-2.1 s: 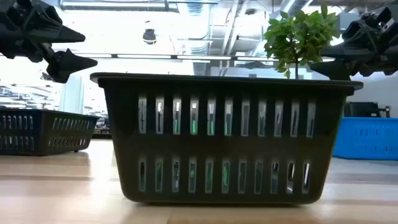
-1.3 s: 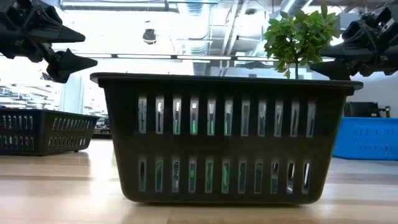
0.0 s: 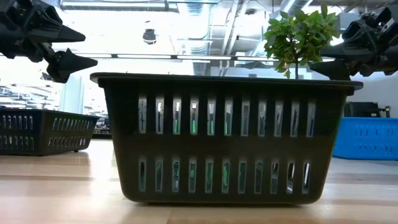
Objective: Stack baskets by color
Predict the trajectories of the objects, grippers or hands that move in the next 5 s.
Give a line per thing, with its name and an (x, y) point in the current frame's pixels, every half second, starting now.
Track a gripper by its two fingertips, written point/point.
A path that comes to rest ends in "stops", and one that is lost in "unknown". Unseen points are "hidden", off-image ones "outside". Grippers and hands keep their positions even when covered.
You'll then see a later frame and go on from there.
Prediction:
robot's left gripper: (97, 64)/(85, 42) (95, 65)/(87, 35) (97, 72)/(100, 42) (95, 78)/(101, 51) (93, 78)/(100, 52) (97, 70)/(102, 42) (98, 18)/outside outside outside outside outside
robot's right gripper: (319, 57)/(310, 72) (319, 57)/(310, 72) (319, 57)/(310, 71) (316, 54)/(310, 73) (312, 56)/(308, 76) (305, 55)/(304, 74) (307, 26)/(302, 46) outside (305, 18)/(313, 27) (305, 35)/(315, 42) (313, 50)/(327, 56)

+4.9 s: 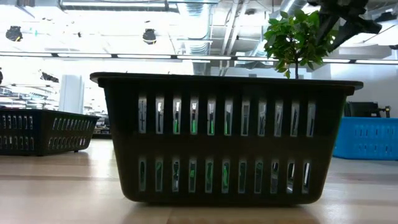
blue plastic basket: (372, 138) (372, 138) (372, 138) (372, 138) (372, 138) (372, 138) (370, 138) (325, 91) (251, 73) (207, 80) (208, 94)
robot's left gripper: outside (160, 34)/(170, 12) (153, 44)/(162, 24) (156, 61)/(164, 40) (162, 49)/(166, 27) (155, 17)/outside (140, 35)/(144, 14) (135, 21)/outside (131, 21)/outside (132, 32)/(135, 10) (131, 33)/(135, 11)
robot's right gripper: (312, 48)/(325, 54) (321, 79)/(336, 81) (340, 95)/(358, 94) (354, 94)/(374, 92) (378, 113)/outside (366, 134)/(390, 135) (377, 135)/(378, 135) (352, 100)/(353, 100) (250, 73)/(251, 74) (211, 91)/(211, 91) (218, 99)/(218, 100)

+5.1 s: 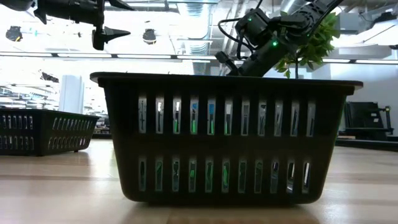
blue plastic basket: (208, 97) (207, 101) (205, 105) (206, 113) (208, 126) stops
green plastic basket: (215, 136) (215, 136) (215, 136) (215, 136) (215, 136) (215, 136) (215, 136) (215, 134) (227, 116) (212, 90) (174, 65)
robot's left gripper: (131, 33)/(135, 12) (129, 36)/(134, 16) (128, 37)/(134, 17) (128, 37)/(134, 17) (128, 37)/(134, 17) (131, 40)/(136, 19) (137, 51)/(142, 31) (121, 88)/(135, 75) (121, 98)/(136, 87) (122, 95)/(136, 81) (135, 40)/(139, 18)
robot's right gripper: (219, 100)/(219, 101) (224, 106)/(225, 108) (221, 111)/(223, 114) (221, 110)/(224, 114) (219, 103)/(228, 112) (241, 91)/(253, 100) (243, 114)/(260, 123) (238, 126)/(253, 133) (259, 128)/(261, 129) (219, 64)/(219, 65) (186, 69)/(186, 69)

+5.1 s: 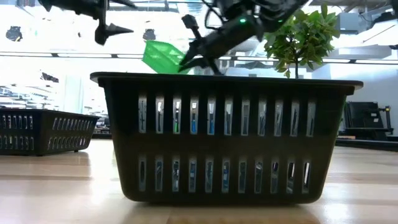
green plastic basket: (166, 60) (160, 64) (149, 71) (130, 77) (136, 91) (140, 102) (142, 111) stops
robot's left gripper: (134, 31)/(137, 9) (131, 24)/(135, 3) (128, 21)/outside (123, 22)/outside (122, 21)/outside (122, 22)/outside (122, 23)/(127, 0) (122, 22)/outside (109, 63)/(123, 49) (120, 96)/(136, 86) (124, 110)/(140, 102)
robot's right gripper: (177, 68)/(178, 69) (174, 71)/(175, 72) (157, 83)/(157, 84) (149, 91)/(150, 92) (151, 96)/(152, 97) (153, 99)/(156, 102) (155, 99)/(160, 104) (151, 84)/(162, 93) (169, 77)/(179, 81) (205, 15)/(216, 20) (218, 13)/(228, 17)

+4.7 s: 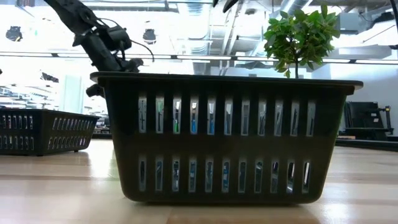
green plastic basket: (142, 113) (142, 113) (142, 113) (141, 115) (141, 116) (140, 117) (136, 119) (135, 123) (134, 127) stops
green plastic basket: (155, 129) (153, 129) (147, 129) (141, 130) (135, 130) (132, 131) (131, 131) (131, 131) (132, 131) stops
robot's left gripper: (123, 107)/(140, 98) (124, 109)/(136, 104) (128, 110)/(130, 109) (145, 89)/(145, 89) (146, 96)/(146, 96) (144, 104)/(144, 104) (138, 101)/(138, 101) (137, 106)/(137, 106) (140, 109)/(140, 109) (140, 109)/(141, 108) (134, 106)/(138, 106)
robot's right gripper: (213, 8)/(223, 13) (217, 12)/(227, 17) (217, 12)/(227, 17) (220, 14)/(230, 18) (223, 16)/(233, 20) (223, 16)/(233, 20) (225, 17)/(235, 21) (227, 19)/(236, 22) stops

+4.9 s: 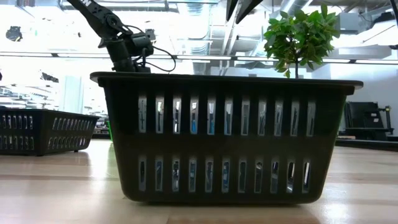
robot's left gripper: (137, 109)/(142, 109) (131, 111)/(134, 112) (136, 113)/(136, 113) (137, 112)/(137, 112) (133, 120)/(133, 120) (134, 122)/(134, 122) (135, 124)/(140, 123) (142, 109)/(153, 103) (152, 86)/(161, 75) (150, 51)/(155, 34) (132, 21)/(138, 2)
robot's right gripper: (228, 21)/(237, 24) (228, 21)/(237, 24) (228, 23)/(237, 25) (228, 23)/(237, 25) (229, 23)/(238, 25) (229, 23)/(239, 26) (230, 24)/(239, 26) (231, 26)/(240, 28) (248, 56)/(257, 55) (267, 103)/(275, 103) (285, 111)/(304, 119)

